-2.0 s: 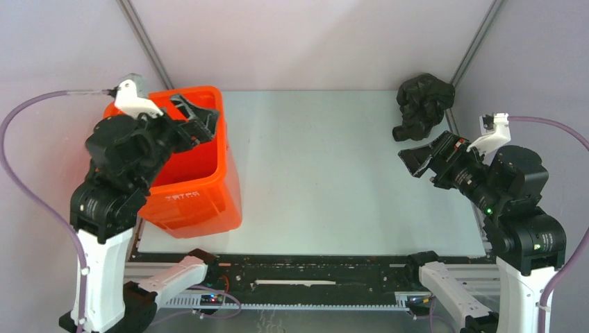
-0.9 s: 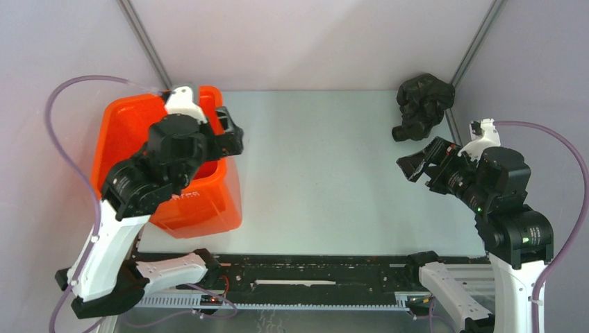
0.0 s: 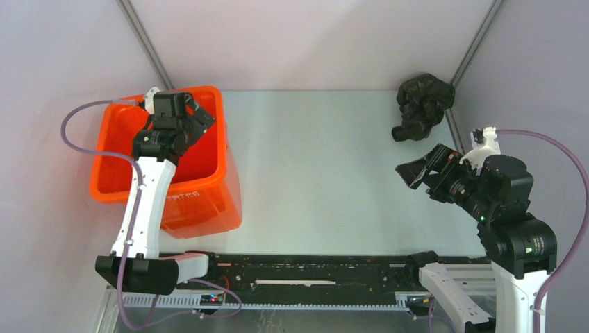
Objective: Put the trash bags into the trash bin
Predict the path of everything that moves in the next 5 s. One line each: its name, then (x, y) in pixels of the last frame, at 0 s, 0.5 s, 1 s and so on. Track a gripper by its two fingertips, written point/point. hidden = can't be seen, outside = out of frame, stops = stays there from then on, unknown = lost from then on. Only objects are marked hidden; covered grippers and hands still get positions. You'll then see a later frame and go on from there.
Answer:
orange plastic trash bin: (169, 161) (174, 156) (183, 136) (186, 124) stops
black trash bag: (423, 106) (423, 106) (423, 106) (423, 106) (423, 106) (423, 106) (423, 106) (423, 106) (423, 106) (408, 113) (341, 147)
robot's left gripper: (189, 140)/(208, 120) (201, 136)/(215, 117) (203, 109)/(217, 91) (198, 94)/(213, 75) (180, 130)/(201, 112) (202, 156)/(226, 153) (214, 175)/(236, 178) (206, 159)/(232, 159) (179, 150)/(207, 143) (162, 149)/(193, 143) (198, 135)/(228, 140)
robot's right gripper: (399, 166)/(423, 176) (398, 165)/(421, 175) (393, 159)/(417, 171) (390, 155)/(414, 167) (374, 161)/(397, 172) (372, 143)/(392, 158) (390, 138)/(407, 155) (394, 136)/(409, 151) (397, 133)/(404, 141) (387, 139)/(387, 139) (336, 151)/(336, 151)

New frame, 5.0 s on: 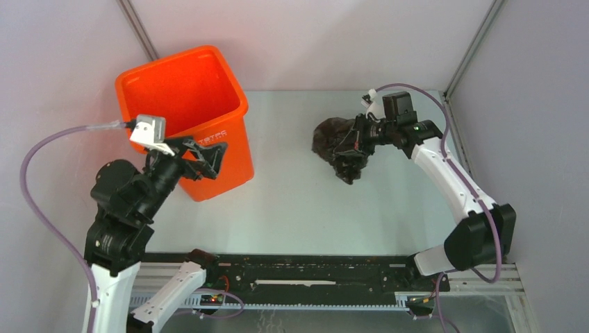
black trash bag: (341, 147) (335, 154) (334, 166) (329, 172) (305, 172) (284, 164) (316, 167) (302, 176) (294, 171) (293, 169) (300, 170)
robot's left gripper: (197, 135)/(227, 140) (288, 133)/(312, 147) (311, 165)/(328, 186) (309, 167)/(319, 180) (295, 155)/(295, 155) (303, 126)/(303, 126) (295, 142)/(295, 142) (306, 141)/(306, 141) (283, 133)/(283, 133) (295, 130)/(295, 130) (298, 130)/(298, 130)
robot's right gripper: (336, 151)/(336, 151) (335, 153)/(335, 153) (327, 163)/(327, 163) (321, 171)/(321, 171) (339, 146)/(345, 151) (324, 174)/(341, 174) (347, 146)/(358, 149) (325, 171)/(332, 173) (368, 163)/(373, 166) (332, 173)/(348, 172) (332, 162)/(334, 162)

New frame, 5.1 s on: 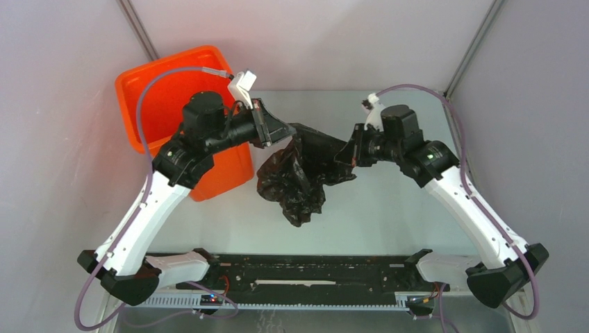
black trash bag: (302, 171) (330, 161) (359, 153) (352, 142) (361, 139) (357, 146) (333, 155) (335, 102) (326, 140) (305, 142) (318, 148)
robot's left gripper: (294, 129)/(294, 129) (291, 134)/(311, 139) (284, 162)/(304, 165) (310, 156)/(326, 163) (328, 157)/(345, 161) (301, 146)/(301, 146) (289, 120)/(289, 120) (259, 79)/(259, 79) (276, 145)/(276, 145) (270, 65)/(276, 66) (217, 121)/(245, 122)
robot's right gripper: (337, 157)/(337, 157) (360, 134)/(360, 134) (369, 115)/(369, 115) (376, 103)/(376, 103) (373, 98)/(373, 98) (380, 129)/(380, 129) (379, 149)/(379, 149) (396, 122)/(396, 122) (373, 168)/(373, 168) (383, 112)/(383, 112) (400, 114)/(400, 114)

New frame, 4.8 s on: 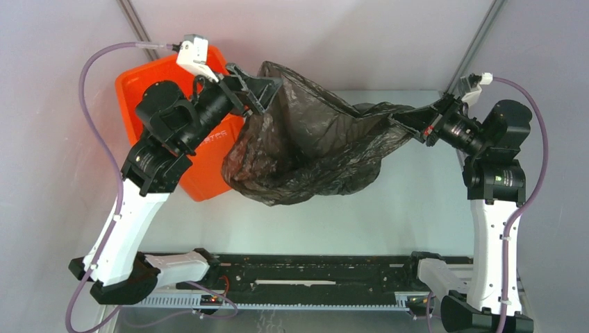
black trash bag: (306, 141) (332, 156) (352, 165) (355, 154) (325, 123) (313, 134) (319, 136) (322, 134) (326, 108) (316, 112) (308, 134)
robot's left gripper: (255, 77)/(279, 78) (224, 153)/(246, 159) (304, 194)/(316, 215) (338, 175)/(338, 175) (278, 73)/(278, 73) (284, 62)/(284, 62) (295, 62)/(295, 62) (290, 61)/(290, 61) (280, 58)/(280, 58) (252, 43)/(252, 43) (310, 90)/(310, 90)
robot's right gripper: (392, 115)/(392, 115) (400, 108)/(400, 108) (397, 88)/(397, 88) (398, 80)/(398, 80) (385, 77)/(385, 77) (385, 116)/(401, 130) (338, 168)/(355, 182) (372, 162)/(387, 180) (361, 158)/(361, 158) (342, 135)/(342, 135) (318, 127)/(319, 128)

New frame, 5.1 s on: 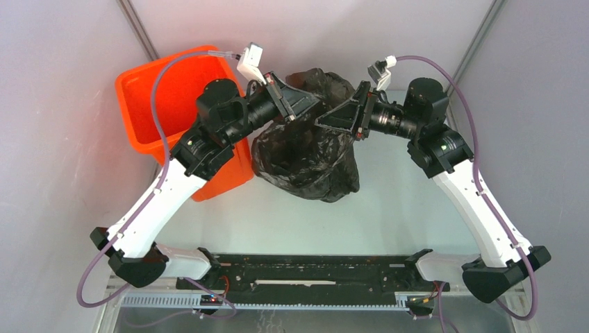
orange plastic trash bin: (187, 121) (187, 121) (187, 121) (187, 121) (187, 121) (187, 121) (187, 121) (191, 120) (220, 118) (246, 121) (251, 121)
black trash bag: (307, 140) (312, 143) (319, 138) (327, 134) (347, 137) (383, 153) (391, 170) (393, 173) (391, 170) (394, 168) (408, 155)
robot's left gripper: (319, 97)/(319, 97) (320, 106)/(320, 106) (328, 113)/(328, 113) (321, 115)/(333, 114) (212, 77)/(238, 73) (226, 81)/(257, 71) (233, 91)/(247, 86) (239, 93)/(245, 92) (272, 105)/(277, 105) (297, 117)/(308, 118) (275, 93)/(309, 98)
robot's right gripper: (316, 120)/(322, 126) (326, 102)/(333, 116) (323, 99)/(334, 113) (335, 104)/(335, 104) (395, 116)/(395, 116) (405, 140)/(405, 140) (414, 153)/(414, 153) (412, 152)/(412, 152) (409, 147)/(409, 147) (415, 146)/(415, 146) (430, 116)/(430, 116)

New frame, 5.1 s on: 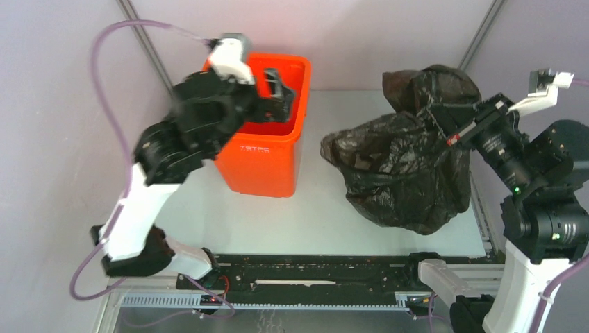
orange plastic trash bin: (252, 121) (252, 121) (257, 120) (294, 137) (330, 155) stops
black trash bag: (410, 154) (410, 105) (389, 68) (359, 77) (326, 95) (307, 96) (333, 95) (342, 94) (336, 87) (321, 87) (336, 98)
robot's left gripper: (259, 87)/(293, 91) (160, 104)/(190, 88) (200, 130)/(212, 121) (239, 131)/(245, 127) (261, 138)/(266, 134) (254, 141)/(267, 133) (231, 129)/(247, 142) (324, 136)/(348, 159) (280, 111)/(289, 114) (265, 110)/(280, 115) (290, 127)/(312, 143)
robot's right gripper: (431, 103)/(431, 103) outside outside outside outside outside outside outside outside outside (364, 63)/(364, 63)

